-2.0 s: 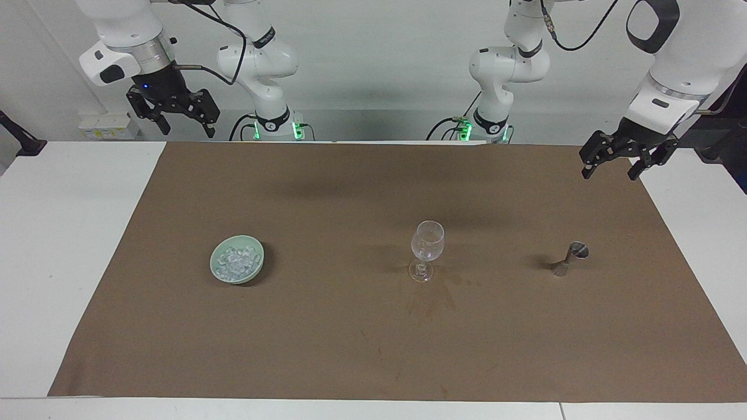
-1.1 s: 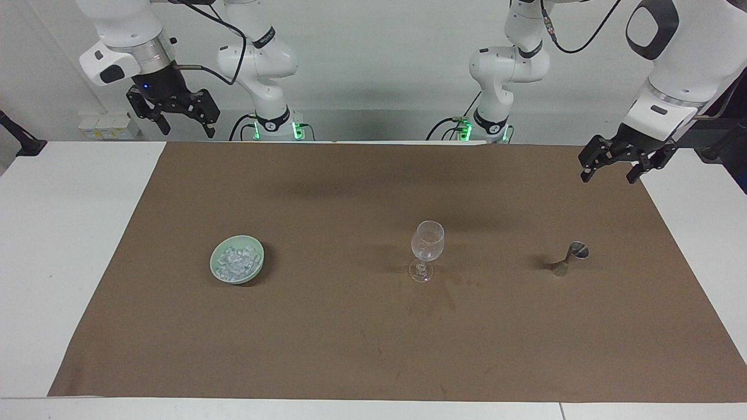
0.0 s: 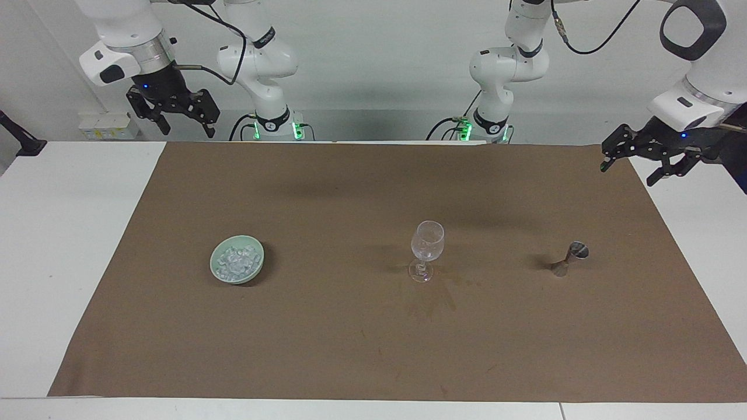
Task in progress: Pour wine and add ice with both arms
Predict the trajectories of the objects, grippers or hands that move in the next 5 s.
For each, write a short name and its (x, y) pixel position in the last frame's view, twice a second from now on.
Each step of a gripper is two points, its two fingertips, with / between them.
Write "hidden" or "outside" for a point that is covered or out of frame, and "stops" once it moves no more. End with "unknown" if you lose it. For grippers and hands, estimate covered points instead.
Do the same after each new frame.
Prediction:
robot's left gripper: (604, 169)/(647, 181) (618, 174)/(651, 199) (619, 202)/(641, 233) (599, 228)/(616, 260) (581, 235)/(595, 266) (580, 240)/(597, 270) (571, 243)/(585, 271) (568, 243)/(582, 271) (559, 246)/(571, 273) stops

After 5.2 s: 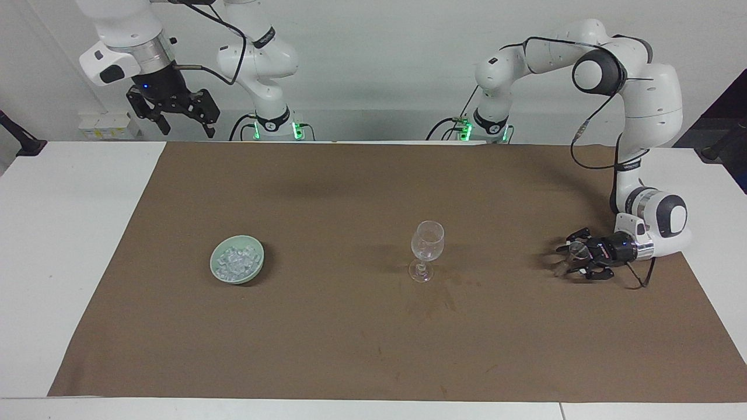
metal jigger: (570, 259) (570, 259) (570, 259) (570, 257) (563, 245) (534, 233) (499, 231) (474, 230) (469, 229) stops
robot's left gripper: (560, 251)/(570, 271) (560, 254)/(569, 268) (562, 257)/(567, 265) (563, 257)/(567, 264) (559, 248)/(563, 255) (519, 231)/(521, 239) (481, 228)/(482, 236) (466, 232)/(468, 239) stops

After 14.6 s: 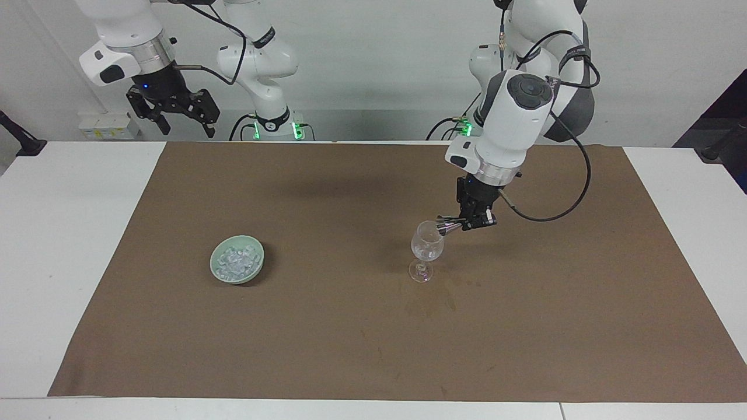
metal jigger: (455, 223) (466, 225) (481, 227) (525, 234) (566, 239) (587, 238) (588, 243) (577, 245) stops
robot's left gripper: (462, 221)/(466, 228) (465, 220)/(469, 227) (488, 225)/(493, 231) (529, 234)/(534, 242) (573, 235)/(577, 243) (581, 244)/(585, 251) (576, 243)/(580, 250) (571, 244)/(574, 251) stops
robot's right gripper: (169, 132)/(210, 135) (169, 132)/(210, 135) (169, 132)/(210, 135) (169, 132)/(210, 135) (169, 132)/(210, 135) (169, 132)/(210, 135) (169, 149)/(211, 151) (181, 189)/(221, 191) (193, 225)/(230, 225) (195, 228)/(233, 229) (203, 242)/(239, 242)

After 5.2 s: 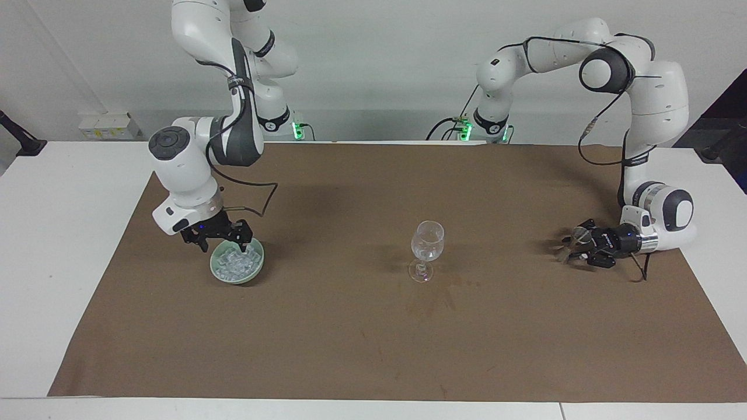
clear ice cube: (233, 258) (233, 258) (233, 258) (233, 258) (233, 258) (233, 258) (233, 258) (232, 256) (232, 247) (253, 214) (294, 197)
robot's left gripper: (565, 241)/(572, 255) (576, 237)/(583, 250) (612, 223)/(619, 237) (627, 198)/(635, 214) (603, 185)/(623, 205) (592, 171)/(622, 179) (598, 165)/(633, 165) (603, 160)/(644, 158) stops
robot's right gripper: (208, 249)/(243, 249) (215, 252)/(249, 251) (222, 255)/(252, 253) (220, 256)/(248, 255) (225, 259)/(250, 258) (226, 260)/(246, 260) (230, 260)/(242, 260) (227, 257)/(239, 257) (223, 243)/(235, 243) (237, 214)/(250, 214) (306, 194)/(318, 194)

